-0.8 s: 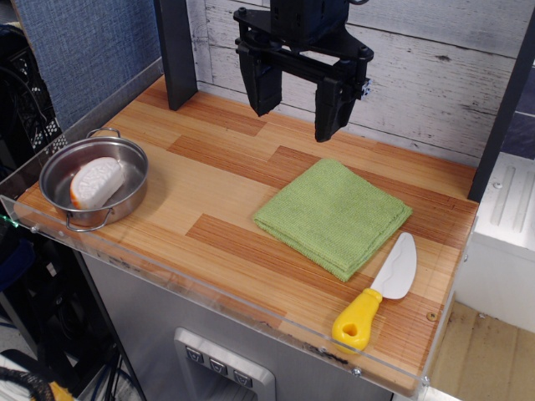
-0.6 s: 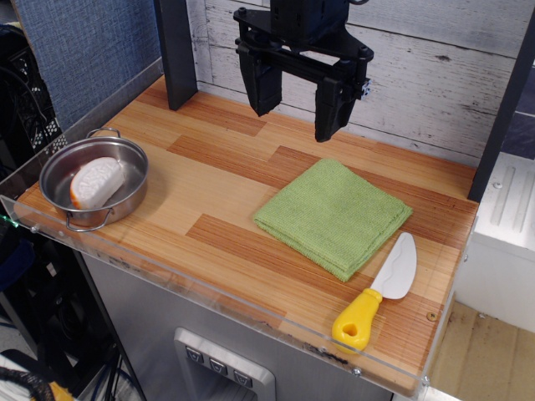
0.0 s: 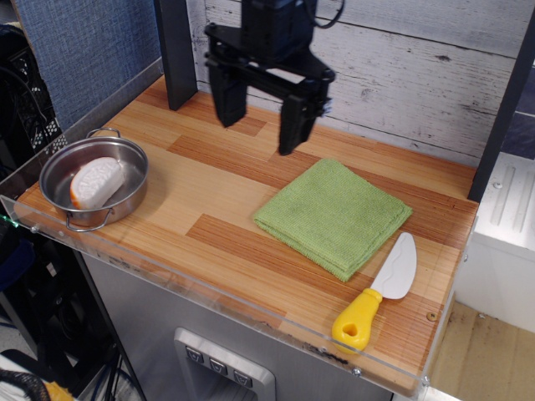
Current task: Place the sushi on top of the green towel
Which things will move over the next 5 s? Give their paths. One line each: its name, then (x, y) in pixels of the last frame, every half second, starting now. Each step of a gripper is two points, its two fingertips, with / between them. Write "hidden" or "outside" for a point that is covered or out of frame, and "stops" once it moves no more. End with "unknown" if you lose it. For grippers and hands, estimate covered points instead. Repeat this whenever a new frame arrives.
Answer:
white and orange toy sushi: (96, 183) (96, 183) (96, 183) (96, 183) (101, 183) (108, 186) (152, 152) (229, 126) (344, 163) (334, 181) (304, 195)
black robot gripper: (228, 125)/(286, 154) (149, 131)/(203, 157) (94, 156)/(145, 178) (66, 174)/(114, 193) (76, 181)/(116, 197) (89, 189)/(124, 203) (131, 150)/(171, 168) (207, 118)/(252, 143) (321, 158)/(363, 181) (311, 176)/(350, 198) (283, 190)/(319, 213)

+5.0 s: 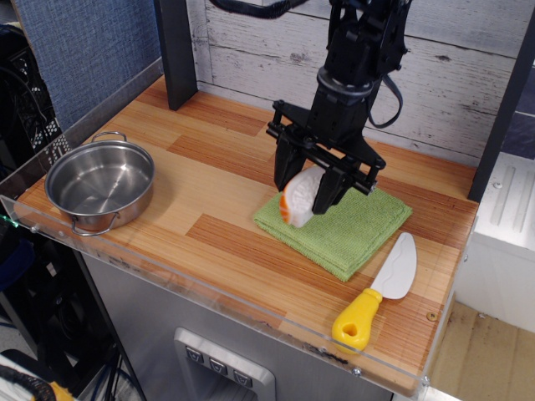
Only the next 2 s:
white and orange toy sushi: (304, 195) (310, 206) (313, 212) stops
black robot gripper: (283, 190)/(319, 213) (271, 149)/(324, 175) (252, 107)/(318, 134) (238, 96)/(304, 120) (234, 101)/(298, 124)

